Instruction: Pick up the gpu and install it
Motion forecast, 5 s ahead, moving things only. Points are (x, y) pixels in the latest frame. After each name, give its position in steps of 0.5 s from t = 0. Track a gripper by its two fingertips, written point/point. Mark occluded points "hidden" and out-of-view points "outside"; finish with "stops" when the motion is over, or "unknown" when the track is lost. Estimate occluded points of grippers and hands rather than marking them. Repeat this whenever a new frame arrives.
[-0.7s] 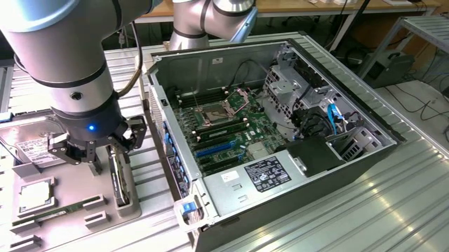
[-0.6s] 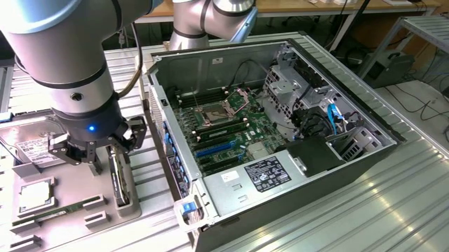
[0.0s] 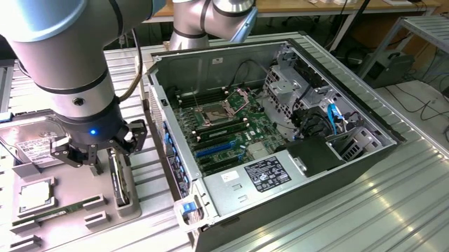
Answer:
gripper: (127, 163)/(102, 170) (128, 165)/(103, 172) (128, 167)/(104, 174) (129, 169)/(105, 176) (130, 171)/(106, 178) (130, 171)/(106, 178) (126, 172)/(110, 177) stops

